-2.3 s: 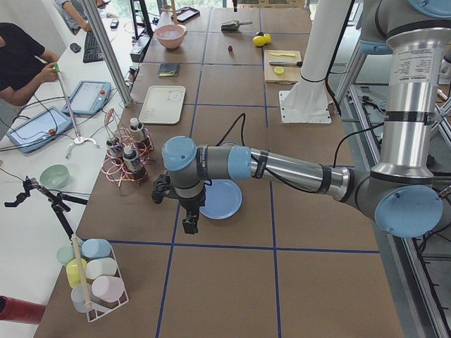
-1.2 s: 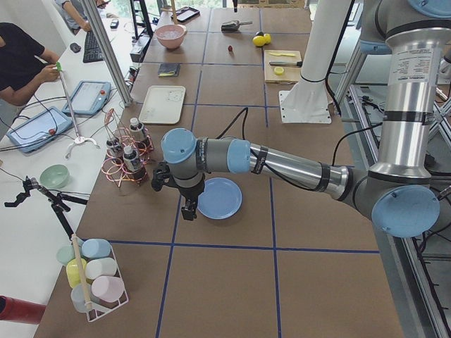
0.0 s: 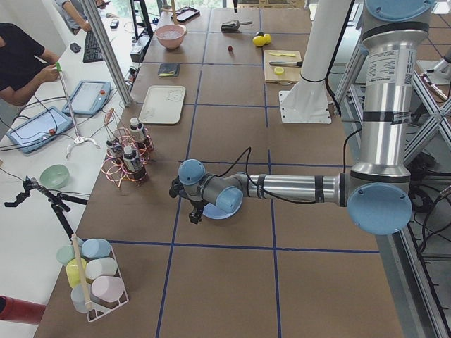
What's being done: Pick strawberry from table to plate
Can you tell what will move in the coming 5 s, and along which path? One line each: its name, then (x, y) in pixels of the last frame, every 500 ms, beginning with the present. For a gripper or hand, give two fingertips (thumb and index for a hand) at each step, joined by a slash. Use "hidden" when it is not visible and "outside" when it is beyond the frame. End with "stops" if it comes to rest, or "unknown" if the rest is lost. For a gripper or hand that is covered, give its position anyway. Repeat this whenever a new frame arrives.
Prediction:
blue plate: (220, 199) (221, 196) (221, 194) (223, 188) (228, 153) (233, 118) (237, 92) (233, 98) (231, 102) stops
robot's left gripper: (200, 220)/(209, 201) (207, 220)/(216, 203) (210, 221)/(218, 206) (213, 209)/(214, 206) (214, 165)/(214, 164) (229, 122)/(228, 121) (240, 107)/(240, 106) (236, 111)/(236, 110) (236, 114)/(236, 113) (237, 114)/(235, 104) (237, 109)/(235, 97)
robot's right gripper: (236, 14)/(235, 9) (236, 14)/(235, 9) (236, 14)/(236, 9) (236, 14)/(235, 9) (236, 14)/(236, 9) (236, 14)/(236, 10) (237, 15)/(236, 10) (237, 15)/(236, 10) (237, 15)/(236, 10) (237, 20)/(236, 16) (236, 32)/(235, 27)

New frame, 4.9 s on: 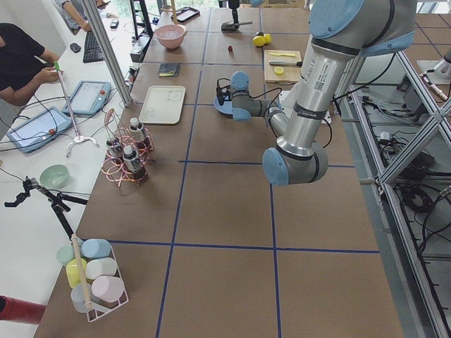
robot's right gripper: (236, 30)/(235, 25) (234, 44)/(234, 38) (231, 49)/(231, 42) (229, 53)/(230, 46) (230, 53)/(230, 47) (230, 52)/(231, 49) (231, 52)/(231, 50) (237, 76)/(238, 74) (237, 93)/(238, 90) (234, 98)/(235, 95) (231, 103)/(233, 100)

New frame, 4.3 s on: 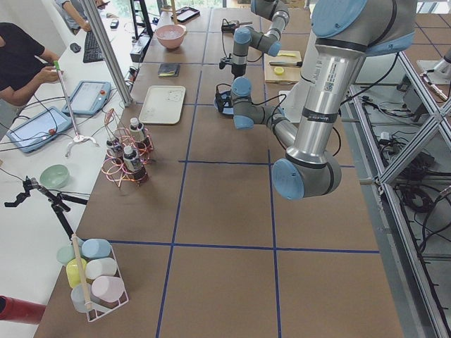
robot's left gripper: (236, 116)/(233, 103) (236, 118)/(233, 104) (236, 118)/(233, 105) (236, 118)/(233, 105) (236, 118)/(233, 105) (236, 118)/(233, 105) (236, 118)/(233, 105) (236, 118)/(233, 105) (236, 118)/(233, 104) (234, 124)/(232, 111) (228, 144)/(229, 130)
robot's right gripper: (235, 96)/(236, 94) (232, 102)/(233, 99) (230, 103)/(232, 101) (230, 104)/(231, 101) (230, 104)/(231, 101) (230, 105)/(232, 102) (231, 105)/(232, 102) (231, 106)/(233, 100) (231, 105)/(235, 97) (231, 84)/(235, 78) (229, 52)/(232, 47)

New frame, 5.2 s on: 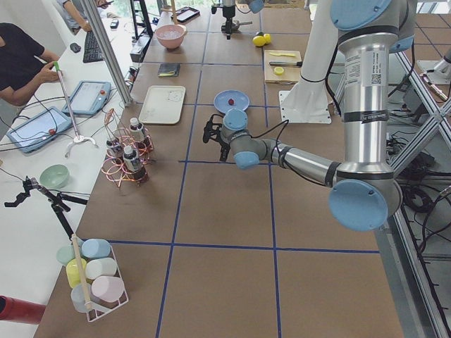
green-handled reacher tool: (70, 109) (65, 110) (60, 111) (57, 112) stops
black-shirted person's left hand in image: (55, 63)/(58, 73) (52, 66)/(56, 73) stops
robot's left gripper: (222, 157)/(226, 143) (209, 192)/(217, 178) (211, 221)/(219, 203) (215, 228)/(223, 205) (225, 238)/(231, 214) (226, 244)/(229, 220) (223, 242)/(228, 217) (208, 231)/(216, 207) (199, 238)/(202, 214) (197, 239)/(199, 214) (207, 245)/(210, 219)
robot's right gripper: (229, 41)/(230, 36) (229, 23)/(228, 18) (230, 14)/(228, 9) (231, 12)/(229, 7) (232, 11)/(230, 6) stops

